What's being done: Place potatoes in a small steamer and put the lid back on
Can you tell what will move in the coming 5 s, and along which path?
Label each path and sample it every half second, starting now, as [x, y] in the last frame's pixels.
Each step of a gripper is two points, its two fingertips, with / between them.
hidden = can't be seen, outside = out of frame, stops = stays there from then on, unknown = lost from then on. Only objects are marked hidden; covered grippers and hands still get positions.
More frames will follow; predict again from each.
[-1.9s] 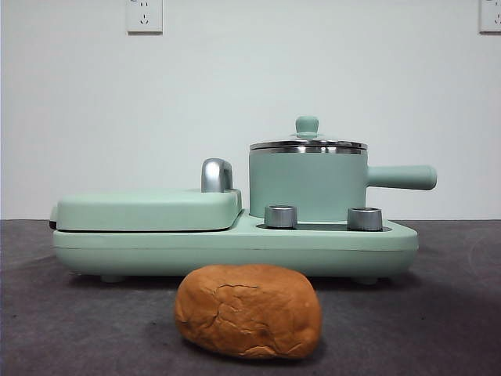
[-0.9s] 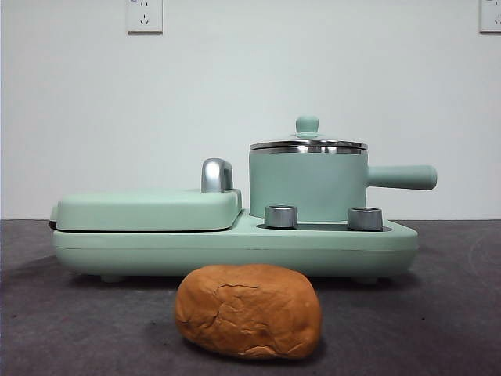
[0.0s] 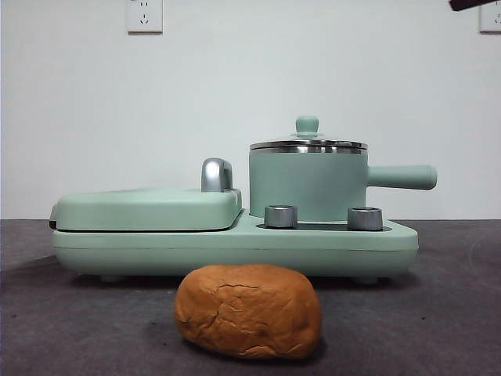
glass lid with green knob: [308, 140] [308, 140] [308, 140] [308, 140] [308, 140] [308, 140] [308, 140] [308, 140] [308, 140] [307, 131] [293, 82]
left gripper: outside [121, 12]/[126, 9] [131, 11]/[146, 5] [190, 51]/[213, 44] [258, 79]/[283, 70] [289, 105]/[314, 99] [298, 125]/[325, 121] [317, 130]/[323, 127] [318, 130]/[323, 127] [316, 118]/[322, 116] [302, 67]/[308, 64]
right gripper: [450, 4]/[454, 9] [417, 24]/[424, 29] [414, 26]/[435, 31] [414, 26]/[435, 31] [414, 26]/[435, 31] [414, 26]/[435, 31] [414, 26]/[435, 31] [414, 26]/[435, 31] [414, 26]/[435, 31] [417, 31]/[439, 37] [417, 32]/[439, 38]

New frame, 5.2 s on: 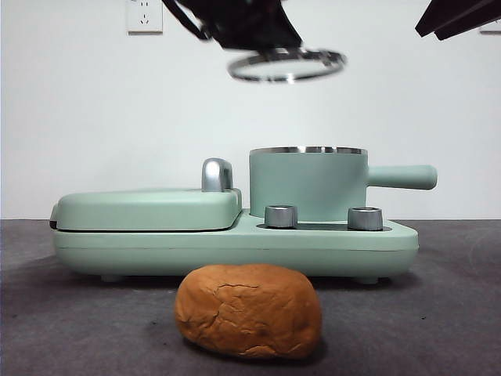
glass lid with green knob: [287, 61] [235, 35] [170, 28] [112, 14] [97, 7] [97, 7] [94, 7] [95, 6] [96, 4] [96, 4] [100, 1]
brown potato: [248, 312] [248, 312] [248, 312] [248, 312] [248, 312] [248, 312] [250, 313] [274, 180] [315, 51] [331, 60] [321, 119]
left gripper: [296, 45]/[301, 42] [243, 10]/[249, 7] outside outside outside outside outside outside outside outside outside
right gripper: [417, 32]/[439, 38] [407, 28]/[427, 35] [371, 15]/[390, 25] [308, 68]/[325, 84] [274, 207]/[296, 208] [244, 279]/[266, 269] [248, 313]/[273, 299] [268, 177]/[309, 161] [303, 39]/[341, 37] [320, 52]/[354, 52] [309, 113]/[341, 111]

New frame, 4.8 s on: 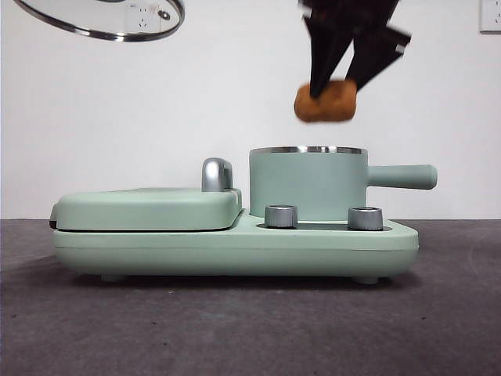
glass lid with green knob: [99, 2] [102, 0] [103, 0] [102, 1] [102, 1] [116, 3] [182, 12] [241, 56] [273, 83] [294, 104] [302, 120]
brown potato: [326, 101] [314, 149] hidden hidden hidden hidden hidden hidden hidden hidden hidden
left gripper: outside outside outside outside outside outside outside [261, 49]/[267, 45] [281, 68]/[287, 64] [302, 91]/[307, 88] [311, 107]/[316, 104]
right gripper: [314, 96]/[347, 92] [302, 144]/[332, 142] [295, 159]/[324, 158] [305, 58]/[337, 65] outside outside outside outside outside outside outside

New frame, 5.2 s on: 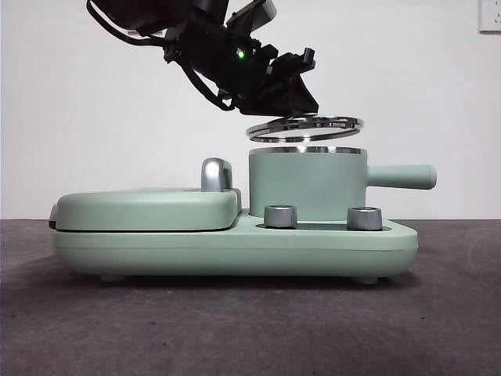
glass lid with green knob: [305, 124] [306, 135] [308, 140] stops
left gripper: [313, 111]/[318, 108] [316, 125]/[320, 122] [317, 131]/[322, 127] [318, 131]/[323, 128] [303, 109]/[322, 105] [271, 78]/[290, 68] [208, 49]/[227, 33] [122, 28]/[141, 11] [41, 39]/[63, 20] outside outside

